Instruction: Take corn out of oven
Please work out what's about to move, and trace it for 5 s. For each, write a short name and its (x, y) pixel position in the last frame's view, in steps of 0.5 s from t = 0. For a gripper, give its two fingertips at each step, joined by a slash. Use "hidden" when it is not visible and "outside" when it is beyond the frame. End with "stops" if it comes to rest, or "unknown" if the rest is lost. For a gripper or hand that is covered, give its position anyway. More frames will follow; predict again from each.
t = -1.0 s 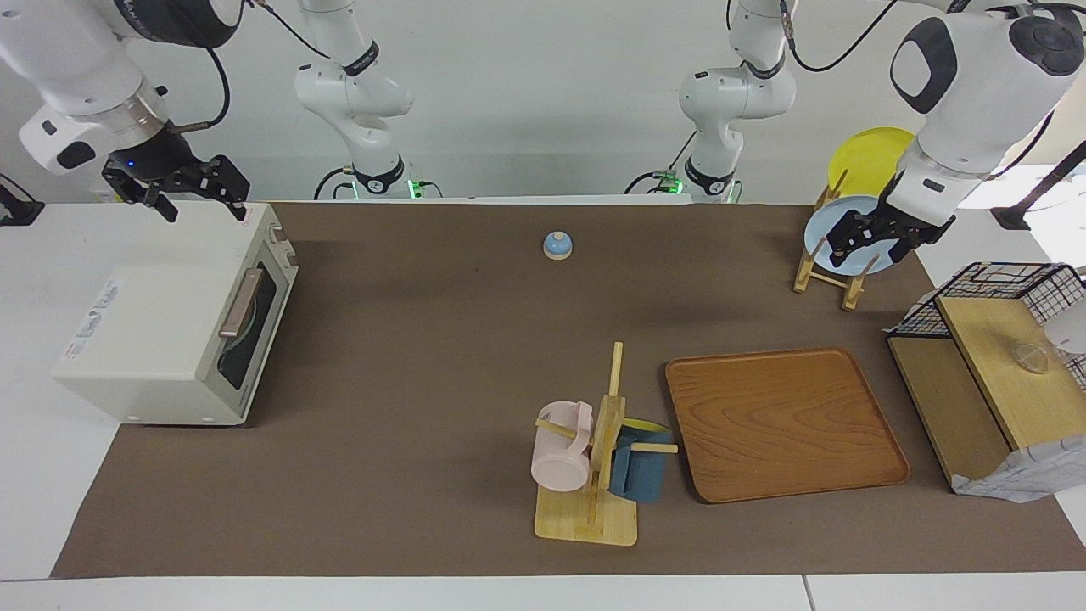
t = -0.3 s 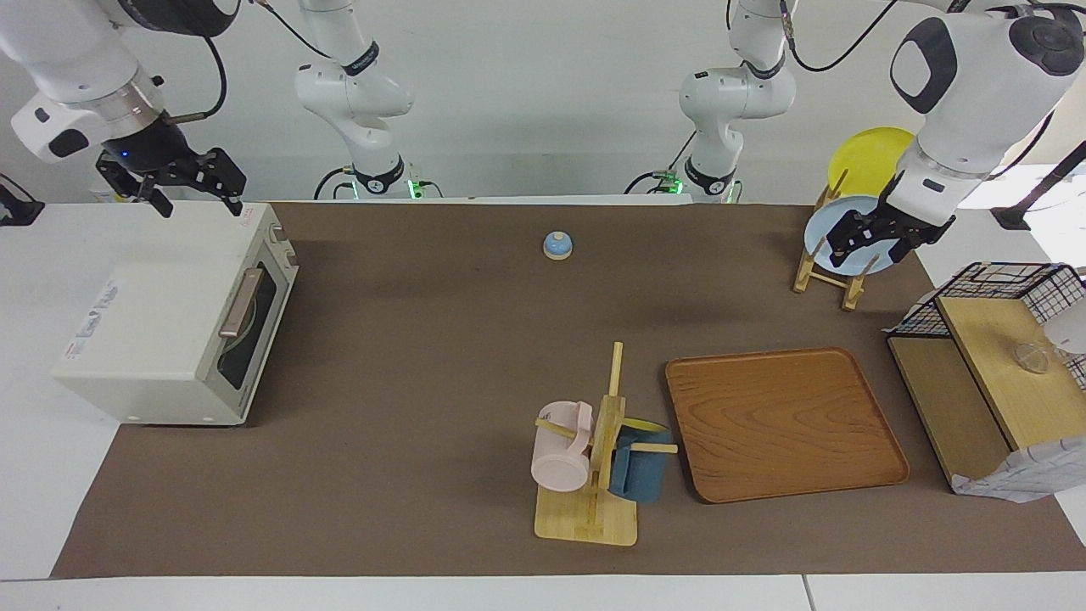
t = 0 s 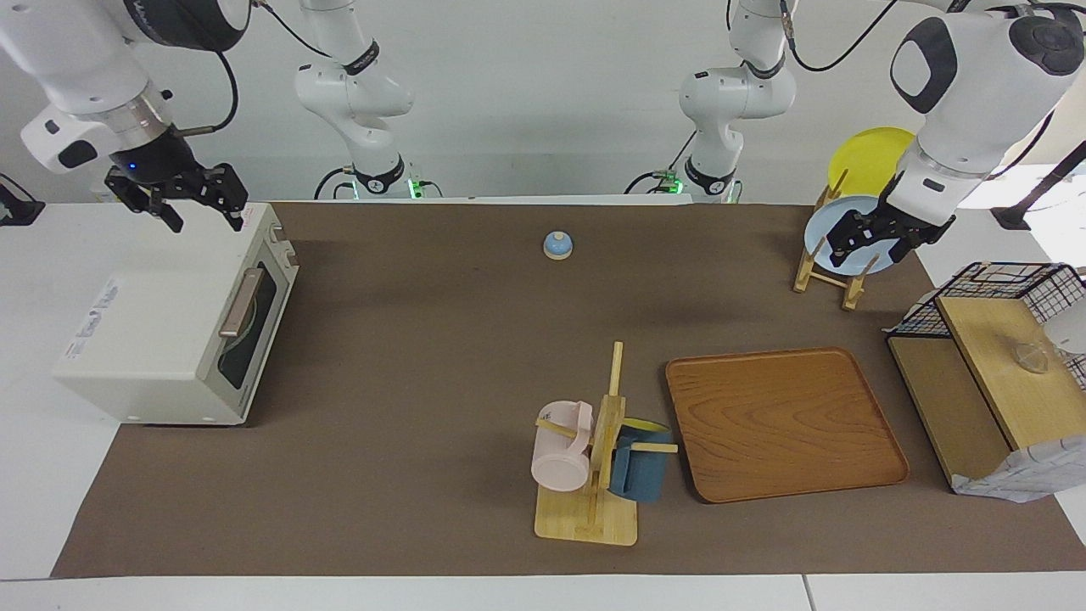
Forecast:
toaster oven door: (253, 319) (253, 319) (255, 320) (295, 339) (307, 351) stops
light green plate: hidden hidden hidden (251, 324) (251, 324) (251, 324) (261, 329) (351, 330) (469, 329) (540, 345) (543, 346)
yellow corn cob: hidden hidden hidden (255, 319) (255, 319) (255, 319) (265, 324) (353, 324) (468, 321) (539, 342) (541, 343)
robot's left gripper: (839, 262)/(894, 257) (839, 262)/(894, 257) (839, 262)/(894, 257) (839, 262)/(894, 257) (839, 262)/(894, 257) (839, 262)/(894, 257) (839, 262)/(894, 257) (839, 262)/(894, 257) (839, 262)/(894, 257) (842, 265)/(897, 259) (757, 308)/(805, 298)
robot's right gripper: (179, 227)/(237, 226) (238, 292)/(243, 292) (248, 306)/(249, 306) (340, 351)/(340, 351) (353, 362)/(368, 362) (299, 336)/(331, 339) (311, 332)/(325, 333) (315, 332)/(318, 332) (502, 322)/(504, 323) (581, 342)/(599, 348) (415, 362)/(427, 364)

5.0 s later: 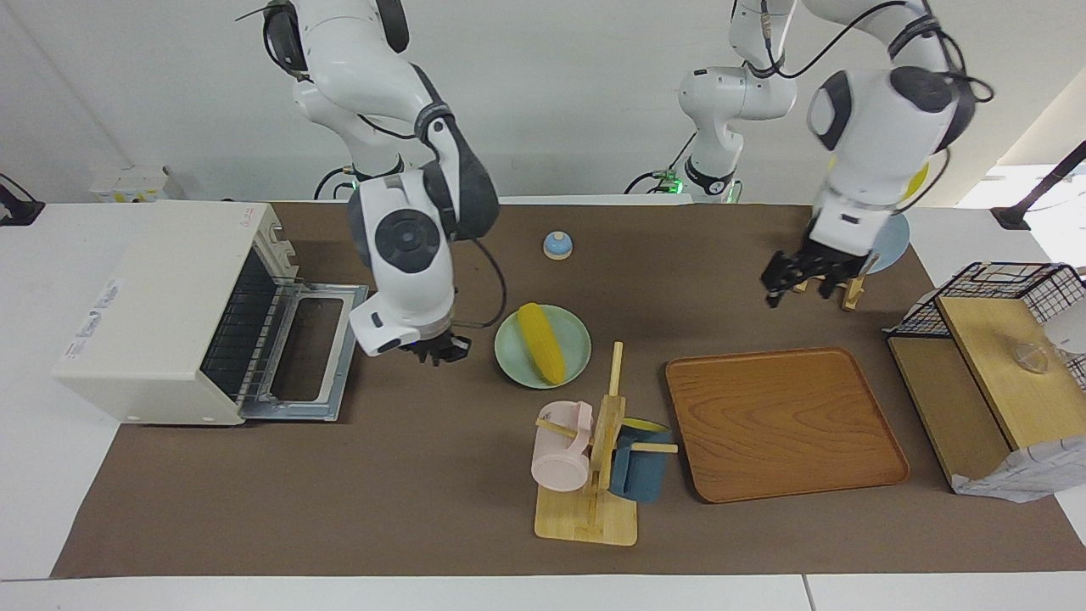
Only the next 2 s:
toaster oven door: (307, 351) (307, 351) (307, 350) (289, 338) (261, 321)
yellow corn cob: (541, 343) (541, 343) (569, 354) (678, 385) (784, 411)
robot's left gripper: (753, 309)/(801, 299) (539, 328)/(581, 317) (537, 352)/(560, 346) (679, 397)/(704, 386) (775, 416)/(810, 412)
robot's right gripper: (414, 362)/(424, 365) (375, 364)/(375, 364) (361, 357)/(362, 357) (342, 343)/(343, 343) (238, 264)/(249, 264)

